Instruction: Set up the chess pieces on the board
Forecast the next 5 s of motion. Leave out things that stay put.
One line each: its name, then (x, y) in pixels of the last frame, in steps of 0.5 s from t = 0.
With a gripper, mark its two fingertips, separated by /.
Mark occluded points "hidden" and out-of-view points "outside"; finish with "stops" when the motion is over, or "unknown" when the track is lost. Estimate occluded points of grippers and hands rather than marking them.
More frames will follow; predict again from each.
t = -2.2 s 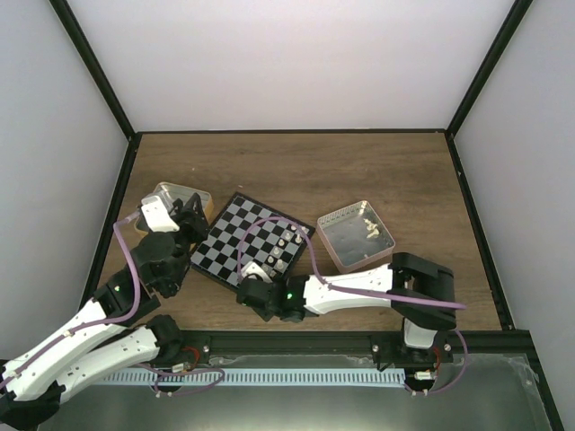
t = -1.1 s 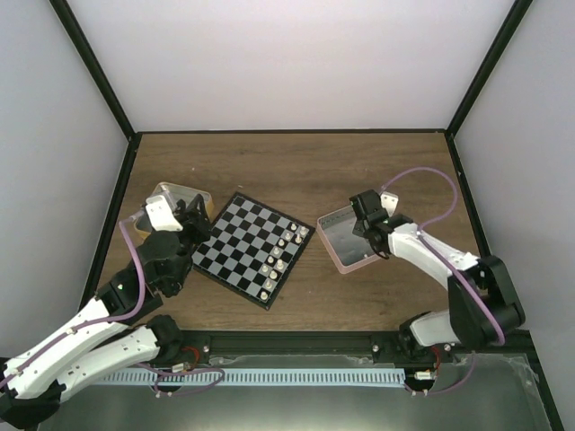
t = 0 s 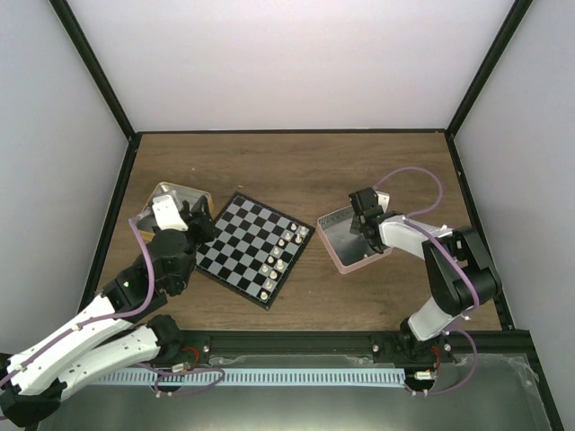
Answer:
tall white chess piece: hidden hidden hidden hidden (346, 220) (346, 220) (357, 222) (365, 224) hidden hidden hidden
right gripper: (363, 232)/(369, 236) (361, 231)/(366, 234) (345, 224)/(349, 228) (297, 230)/(301, 235) (259, 273)/(263, 276) (257, 278)/(262, 282) (256, 278)/(263, 282) (255, 276)/(263, 280) (299, 251)/(308, 256) (338, 232)/(347, 237) (338, 229)/(345, 234)

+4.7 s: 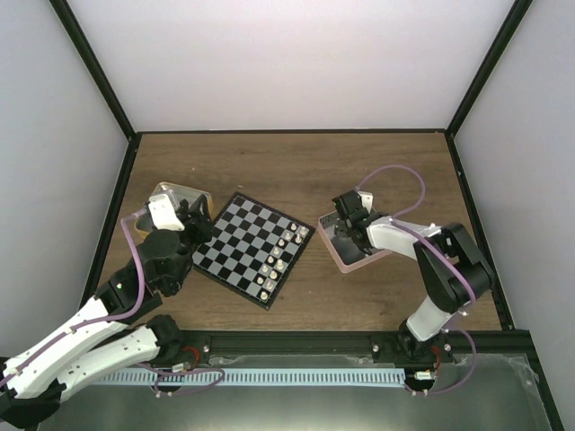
tall white chess piece: hidden hidden hidden (315, 210) (301, 229) (292, 244) (292, 244) (289, 245) (284, 242) hidden hidden
left gripper: (184, 201)/(203, 196) (185, 201)/(203, 196) (201, 203)/(217, 202) (243, 208)/(251, 219) (280, 217)/(279, 234) (295, 229)/(290, 243) (294, 235)/(291, 244) (291, 239)/(290, 245) (281, 236)/(280, 243) (282, 237)/(279, 245) (290, 250)/(285, 256)
right gripper: (340, 231)/(349, 235) (338, 229)/(344, 233) (334, 226)/(337, 230) (320, 219)/(323, 223) (303, 231)/(304, 236) (295, 243)/(295, 248) (294, 243)/(294, 249) (292, 240)/(292, 248) (293, 230)/(291, 249) (314, 222)/(320, 241) (325, 222)/(329, 241)

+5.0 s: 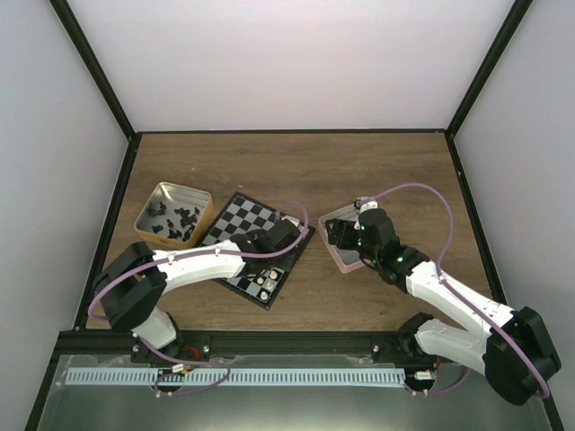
left gripper: (291, 251)/(286, 257) (291, 251)/(285, 258) (292, 249)/(284, 258) (284, 239)/(276, 251) (262, 223)/(255, 243) (261, 226)/(254, 246) (263, 225)/(257, 245) (271, 226)/(269, 242) (285, 227)/(283, 243) (296, 229)/(294, 242) (291, 229)/(290, 236)
right gripper: (326, 222)/(330, 242) (327, 222)/(331, 241) (330, 221)/(333, 241) (350, 221)/(348, 237) (361, 228)/(361, 239) (360, 231)/(364, 239) (356, 227)/(359, 233) (334, 215)/(336, 220) (311, 227)/(312, 232) (290, 237)/(291, 242) (290, 233)/(290, 239)

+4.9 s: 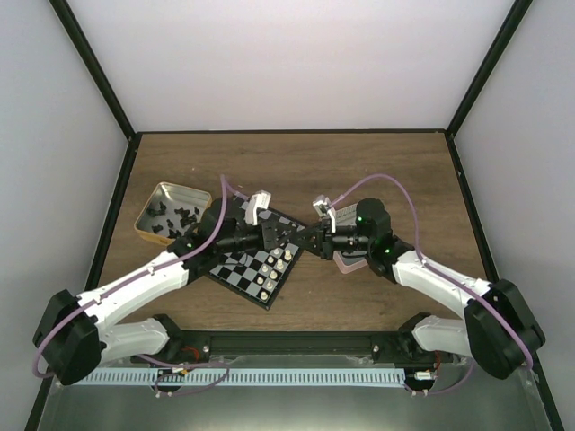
tall white chess piece: hidden (287, 231) (287, 224) (286, 224) (286, 223) (287, 221) hidden (296, 243) stops
left gripper: (292, 230)/(291, 237) (286, 224)/(285, 231) (288, 213)/(284, 222) (288, 213)/(283, 223) (281, 212)/(278, 224) (259, 211)/(267, 223) (234, 207)/(242, 225) (225, 206)/(230, 229) stops
right gripper: (288, 233)/(289, 240) (297, 226)/(294, 237) (291, 224)/(288, 231) (290, 223)/(288, 228) (290, 222)/(289, 227) (291, 221)/(291, 226) (300, 233)/(301, 238) (299, 238)/(300, 244) (295, 240)/(297, 246) stops

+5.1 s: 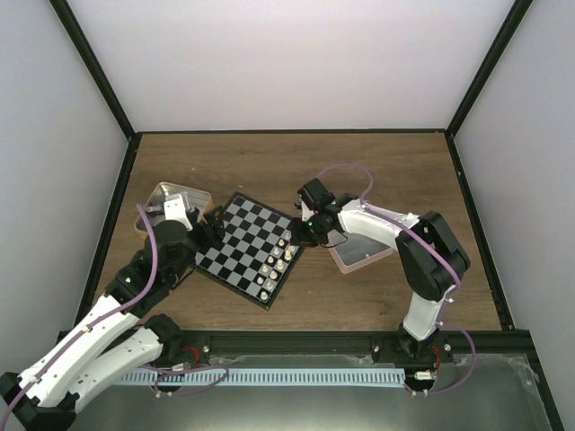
pink metal tin: (357, 236) (357, 236) (357, 236) (356, 236) (356, 231) (362, 224) stops
white pawn: hidden hidden hidden hidden (371, 246) (386, 228) hidden hidden hidden hidden hidden
left gripper: (221, 207)/(226, 230) (221, 207)/(226, 230) (227, 205)/(232, 228) (242, 200)/(246, 221) stops
right gripper: (290, 240)/(296, 246) (291, 229)/(296, 236) (319, 217)/(323, 226) (329, 207)/(336, 213) (330, 209)/(336, 213) (331, 212)/(337, 216) (338, 212)/(343, 216) (356, 218)/(365, 222) (376, 236)/(386, 235) (382, 239)/(389, 237) (372, 232)/(378, 230)

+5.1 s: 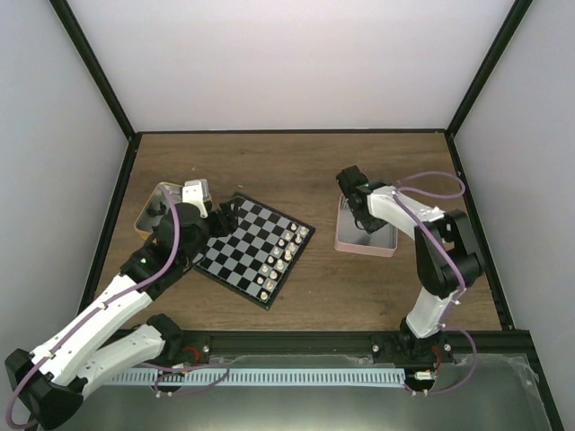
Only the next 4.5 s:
white pawn: hidden hidden hidden hidden (235, 260) (231, 267) (234, 273) (244, 274) hidden hidden
left gripper: (238, 198)/(243, 219) (226, 194)/(231, 216) (217, 191)/(223, 214) (212, 191)/(219, 213) (210, 202)/(219, 222) (199, 218)/(211, 232) (185, 215)/(199, 228) (191, 217)/(205, 233) stops
right gripper: (369, 230)/(375, 228) (315, 205)/(320, 209) (265, 234)/(270, 237) (243, 247)/(249, 251) (237, 247)/(245, 251) (232, 255)/(240, 258) (230, 269)/(236, 272) (240, 270)/(247, 272) (240, 276)/(246, 277) (241, 282)/(247, 284)

